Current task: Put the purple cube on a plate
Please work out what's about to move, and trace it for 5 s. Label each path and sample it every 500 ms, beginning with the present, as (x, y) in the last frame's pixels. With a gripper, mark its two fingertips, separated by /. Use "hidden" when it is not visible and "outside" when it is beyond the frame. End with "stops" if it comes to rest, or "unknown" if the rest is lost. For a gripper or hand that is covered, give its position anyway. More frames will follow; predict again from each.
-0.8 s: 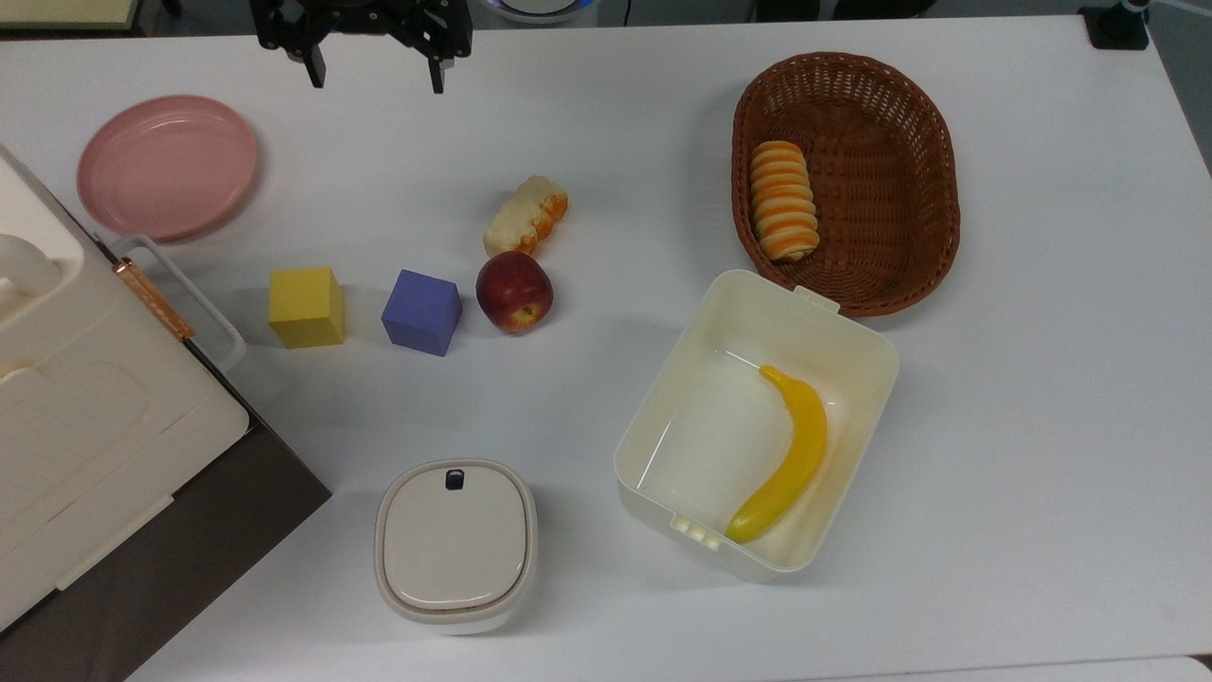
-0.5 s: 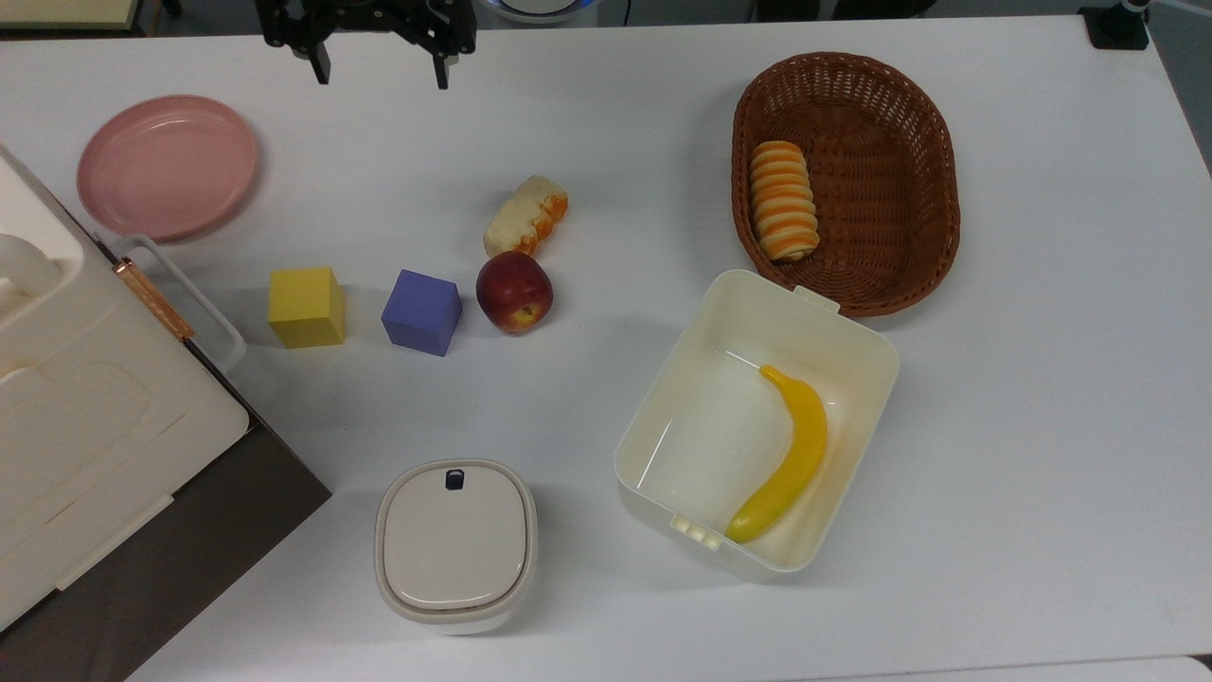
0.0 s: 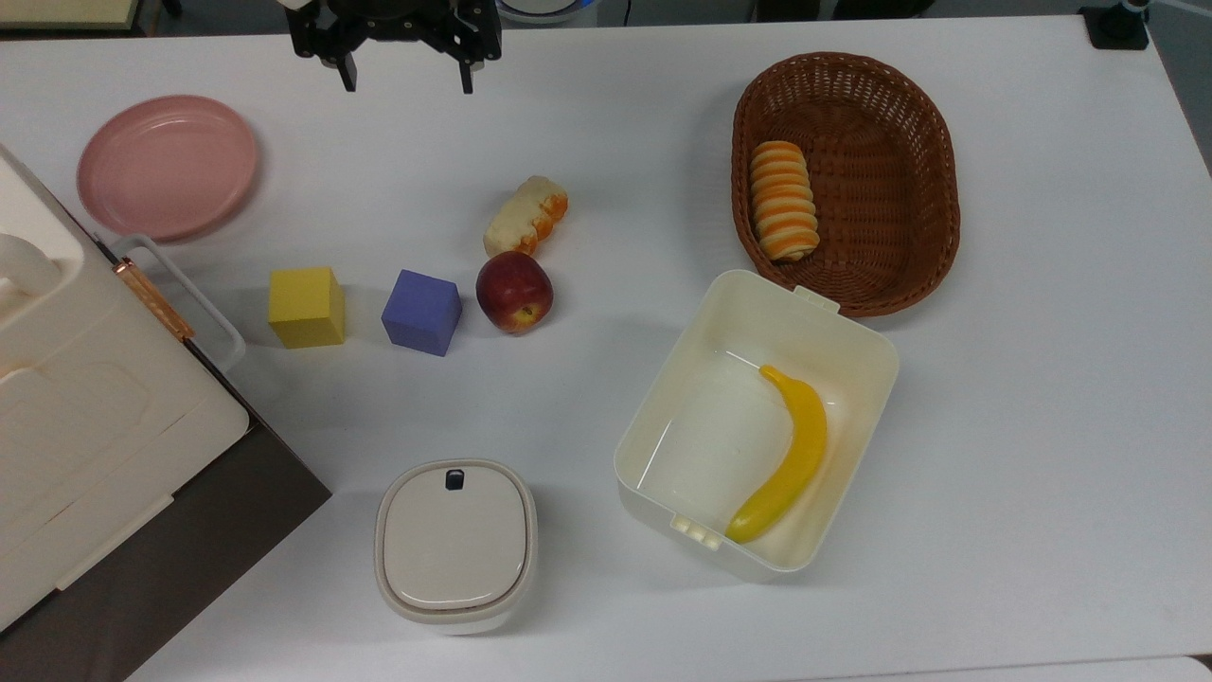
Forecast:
purple cube: (422, 313) (422, 313) (422, 313) (422, 313) (422, 313) (422, 312) (408, 303) (344, 219) (253, 168) (198, 142) (161, 128)
black robot gripper: (350, 91)/(468, 93) (363, 154)/(472, 165) (361, 223)/(461, 238) (369, 272)/(461, 287) (377, 291)/(464, 308) (381, 307)/(462, 322) (374, 299)/(439, 312) (309, 213)/(375, 227) (217, 160)/(282, 174) (163, 135)/(227, 148) (126, 121)/(191, 134)

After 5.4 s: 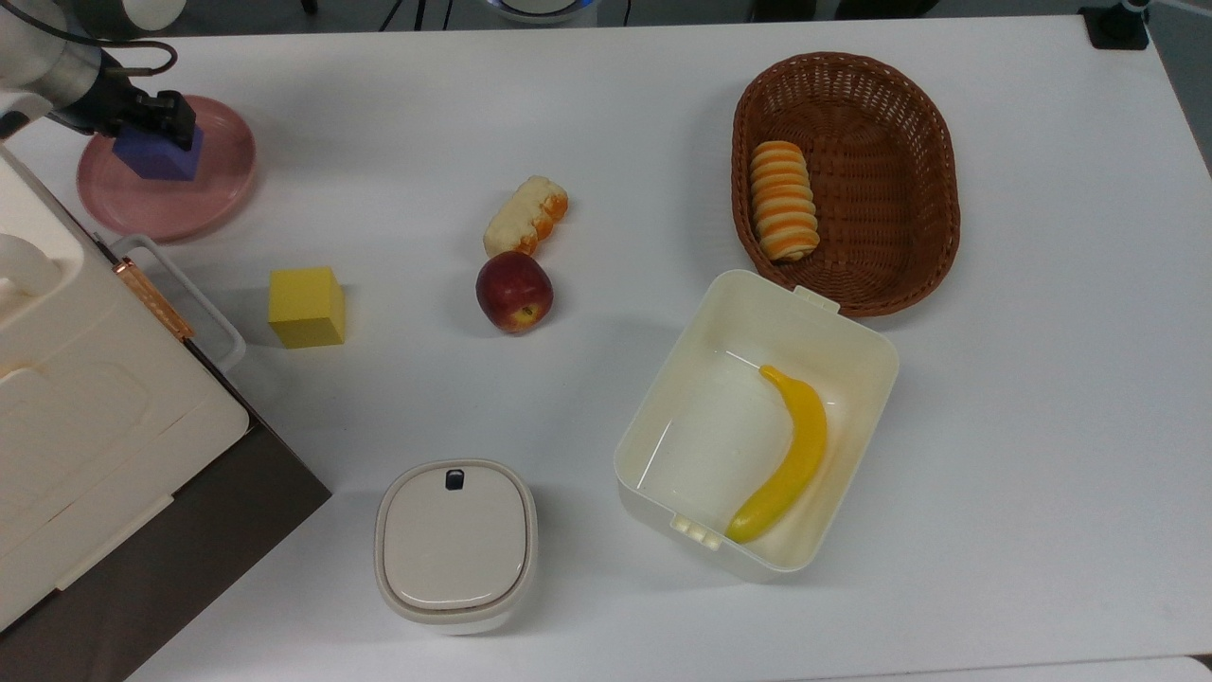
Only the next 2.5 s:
black robot gripper: (123, 136)/(187, 150) (115, 143)/(195, 148) (132, 150)/(219, 160) (215, 180)/(307, 199) (342, 203)/(444, 220) (392, 96)/(505, 110)

